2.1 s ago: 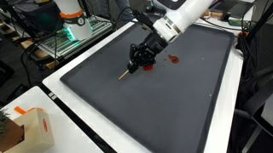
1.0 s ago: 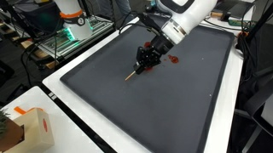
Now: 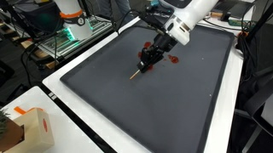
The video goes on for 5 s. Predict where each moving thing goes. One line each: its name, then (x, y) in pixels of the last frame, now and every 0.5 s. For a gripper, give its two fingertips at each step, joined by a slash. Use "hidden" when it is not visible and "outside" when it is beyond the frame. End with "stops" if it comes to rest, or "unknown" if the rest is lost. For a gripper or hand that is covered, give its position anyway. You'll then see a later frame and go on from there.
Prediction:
thin wooden stick: (136, 74) (140, 67) (144, 61) (148, 55) (150, 48) (151, 45) (153, 41) (153, 37) (151, 36) (149, 34) (149, 35)
gripper: (140, 70)/(142, 70) (146, 68)/(147, 68) (147, 61)/(149, 60) (149, 50)/(151, 49) (150, 42)/(152, 40) (152, 40)/(153, 38) (154, 37)/(155, 35) (159, 34)/(159, 32) (157, 31)/(156, 29) (151, 31)/(150, 29) (150, 33)/(150, 31)

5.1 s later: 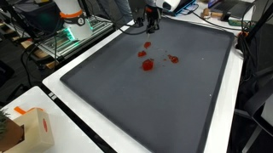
thin wooden stick: (149, 35) (149, 38) (149, 39) (148, 39) (149, 39) (149, 37) (150, 30) (150, 24) (151, 21) (153, 17) (154, 17)
gripper: (150, 33)/(150, 32) (150, 36)/(150, 34) (150, 37)/(149, 35) (150, 37)/(150, 36) (150, 37)/(150, 36) (150, 34)/(150, 33) (151, 26)/(151, 24) (151, 18)/(151, 17) (152, 18)/(152, 16) (154, 15)/(153, 13) (154, 17)/(154, 15)

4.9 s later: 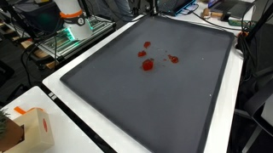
thin wooden stick: (154, 17) (154, 19) (154, 23) (154, 26) (153, 28) (153, 30) (152, 32) (150, 34) (142, 34) (138, 36) (135, 40)
gripper: (154, 16)/(154, 14) (155, 20)/(155, 18) (156, 26)/(156, 24) (156, 29)/(156, 27) (156, 30)/(156, 29) (156, 32)/(157, 30) (156, 32)/(157, 30) (150, 30)/(151, 29) (143, 29)/(144, 29) (140, 32)/(142, 32) (137, 36)/(139, 36)

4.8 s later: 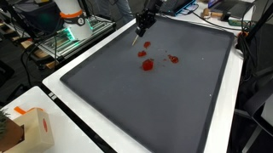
thin wooden stick: (136, 39) (135, 42) (136, 44) (137, 45) (138, 45) (139, 45) (141, 45) (144, 43) (147, 41) (150, 36) (153, 31)
gripper: (138, 35)/(140, 35) (138, 38)/(139, 38) (139, 40)/(141, 41) (140, 41)/(141, 42) (142, 42)/(143, 42) (144, 42)/(145, 42) (145, 41)/(146, 42) (148, 40)/(149, 40) (151, 37)/(152, 37) (154, 32)/(154, 32) (156, 26)/(157, 26)

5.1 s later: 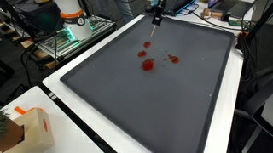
thin wooden stick: (154, 30) (153, 27) (154, 27) (157, 30) (157, 44) (156, 53) (153, 57) stops
gripper: (156, 25)/(157, 24) (156, 21)/(156, 21) (155, 21)/(156, 21) (159, 24)/(160, 23) (158, 38)/(160, 37) (157, 48)/(158, 47) (155, 52)/(156, 50) (154, 53)/(155, 52) (152, 55)/(153, 54) stops

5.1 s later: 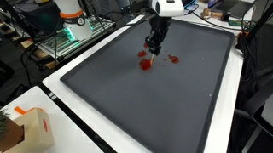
thin wooden stick: (152, 59) (157, 49) (158, 39) (158, 36) (161, 34) (163, 33) (156, 37) (150, 40) (147, 42) hidden hidden
gripper: (153, 54)/(155, 53) (158, 43)/(159, 42) (159, 31)/(160, 30) (159, 28)/(160, 27) (159, 28)/(161, 27) (162, 28)/(163, 26) (156, 32)/(157, 29) (151, 38)/(152, 35) (150, 40)/(151, 38) (150, 43)/(151, 41) (150, 46)/(151, 44)

